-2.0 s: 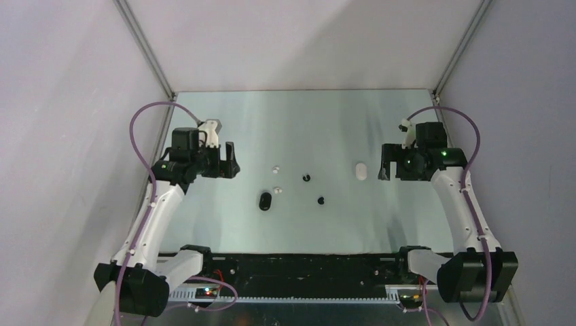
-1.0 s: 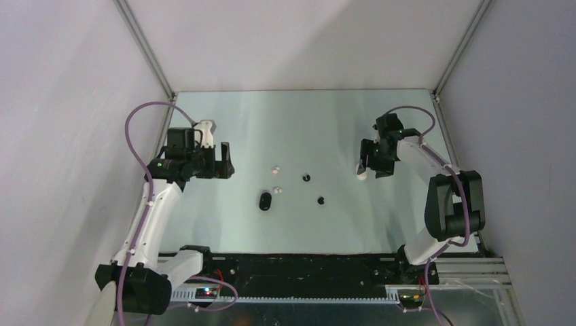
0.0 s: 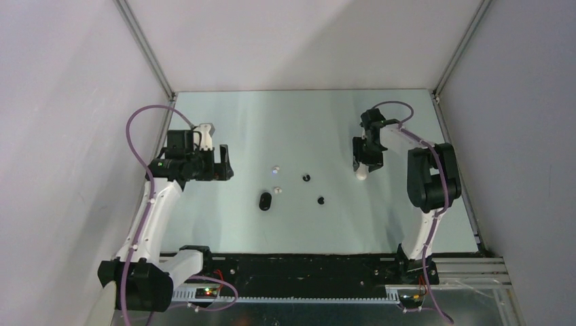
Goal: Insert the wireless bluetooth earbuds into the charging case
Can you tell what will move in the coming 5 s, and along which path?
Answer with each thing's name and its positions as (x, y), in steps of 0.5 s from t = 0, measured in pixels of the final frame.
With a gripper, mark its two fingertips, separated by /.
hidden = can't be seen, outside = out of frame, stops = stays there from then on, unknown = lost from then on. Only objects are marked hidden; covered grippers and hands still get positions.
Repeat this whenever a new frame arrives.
white charging case: (361, 171) (362, 171) hidden hidden (330, 158) (305, 163) (300, 158) (297, 157) (294, 158) (289, 161) (286, 166)
robot's left gripper: (208, 173)/(232, 173) (208, 173)/(232, 173) (207, 173)/(231, 173) (213, 171)/(236, 172) (250, 150)/(266, 155) (277, 138)/(288, 148) (286, 146)/(295, 156) (292, 153)/(296, 158) (295, 154)/(297, 157) (284, 160)/(286, 166) (282, 163)/(283, 170)
robot's right gripper: (355, 170)/(368, 170) (354, 173)/(368, 174) (356, 174)/(368, 174) (357, 176)/(366, 175) (329, 164)/(336, 155) (302, 169)/(309, 158) (297, 164)/(304, 153) (294, 164)/(301, 153) (294, 162)/(302, 151) (315, 175)/(324, 146) (295, 195)/(294, 169)

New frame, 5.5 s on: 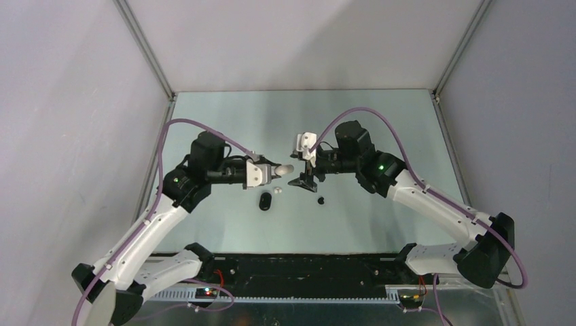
white charging case: (284, 170) (283, 173) (282, 171) (283, 170) (284, 171) (284, 171) (284, 171) (284, 172) (297, 175) (299, 176) (293, 171)
robot's left gripper: (282, 168)/(282, 175) (281, 171)/(281, 178) (280, 170)/(280, 177) (280, 170)/(280, 177) (280, 171)/(280, 178) (280, 172)/(280, 178) (280, 172)/(281, 179) (280, 172)/(281, 179) (272, 160)/(280, 184) (275, 142)/(285, 156) (289, 151)/(294, 158)
robot's right gripper: (288, 183)/(290, 158) (285, 180)/(285, 155) (288, 164)/(291, 139) (292, 163)/(294, 144) (293, 165)/(294, 145) (291, 173)/(291, 157) (291, 171)/(290, 162) (289, 167)/(289, 166) (298, 167)/(298, 167) (303, 163)/(303, 163) (300, 160)/(300, 160)

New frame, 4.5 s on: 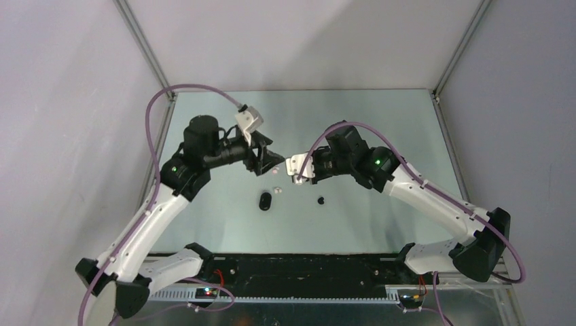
white charging case: (299, 176) (293, 171) (289, 164) (289, 162) (291, 164) (288, 167) (282, 168) (278, 163) stops
robot's left gripper: (273, 142)/(284, 157) (288, 151)/(294, 159) (290, 152)/(295, 158) (289, 151)/(291, 153) (288, 150)/(290, 152) (286, 157)/(286, 157) (277, 158)/(277, 158) (272, 153)/(272, 153) stops
robot's right gripper: (302, 164)/(302, 164) (300, 160)/(300, 160) (297, 153)/(297, 153) (298, 152)/(298, 152) (298, 152)/(298, 152) (307, 153)/(310, 143) (295, 153)/(299, 144) (287, 163)/(288, 155) (284, 156)/(285, 151) (283, 155)/(283, 154) (281, 157)/(281, 154)

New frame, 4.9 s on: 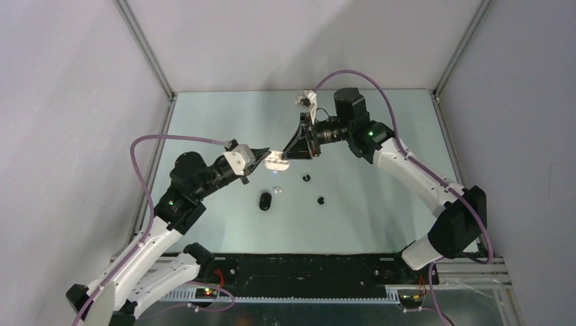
white charging case: (277, 161) (284, 164) (290, 161) (289, 161) (288, 162) (286, 161) (259, 157) (237, 156) (230, 156) stops
robot's left gripper: (271, 150)/(271, 150) (264, 140)/(276, 156) (275, 140)/(284, 155) (285, 153)/(289, 160) (287, 156)/(289, 160) (284, 154)/(286, 158) (257, 154)/(260, 156) (231, 153)/(235, 154) (221, 151)/(225, 152) stops
robot's right gripper: (281, 157)/(282, 154) (285, 159)/(285, 159) (298, 150)/(298, 150) (291, 152)/(291, 152) (291, 153)/(291, 153) (305, 155)/(306, 140) (311, 160)/(315, 141) (280, 179)/(280, 175) (279, 181)/(279, 176) (274, 187)/(274, 181) (276, 188)/(276, 181)

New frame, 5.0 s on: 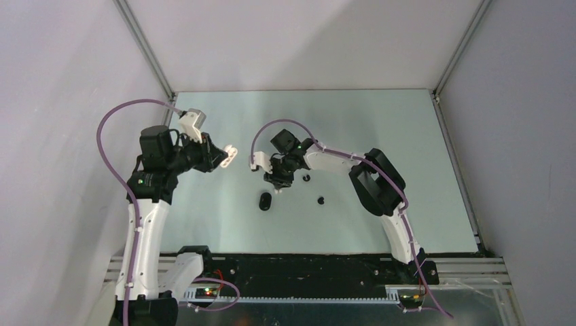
white charging case: (229, 156) (229, 158) (229, 158) (230, 158) (230, 158) (233, 159) (252, 164) (273, 168) (278, 172) hidden hidden
robot's left gripper: (223, 152)/(226, 153) (223, 154)/(227, 155) (223, 154)/(227, 155) (224, 154)/(228, 155) (224, 154)/(228, 155) (225, 155)/(229, 156) (253, 164)/(256, 166) (274, 165)/(276, 167) (279, 169)/(281, 172) stops
robot's right gripper: (276, 188)/(276, 182) (277, 191)/(277, 186) (279, 196)/(279, 196) (280, 197)/(280, 196) (280, 196)/(280, 194) (281, 194)/(281, 194) (298, 170)/(298, 170) (292, 180)/(292, 180) (286, 176)/(286, 176) stops

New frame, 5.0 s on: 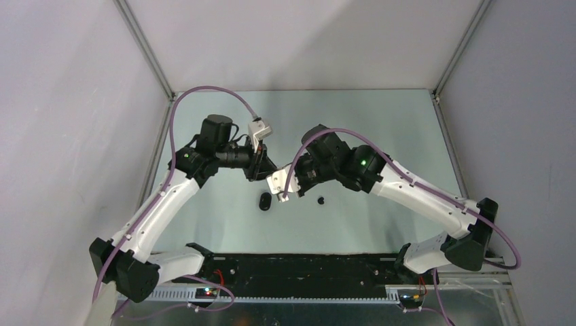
white charging case: hidden hidden hidden hidden (263, 174) (250, 176) (239, 176) stops
white earbud: hidden hidden hidden hidden (268, 174) (255, 175) (244, 174) stops
white earbud: hidden hidden hidden hidden (275, 169) (275, 169) (275, 169) (275, 169) hidden (284, 174) (291, 183)
robot's left gripper: (279, 171)/(280, 174) (279, 172)/(280, 175) (278, 172)/(280, 175) (278, 172)/(280, 175) (272, 171)/(273, 174) (245, 173)/(248, 175) (233, 172)/(236, 174) stops
robot's right gripper: (285, 176)/(285, 176) (286, 177)/(286, 177) (285, 178)/(285, 178) (290, 179)/(289, 175) (308, 152)/(308, 147) (292, 172)/(292, 167) (276, 163)/(277, 158) (270, 170)/(271, 164) (273, 174)/(274, 168) (276, 172)/(276, 170) (294, 180)/(294, 180)

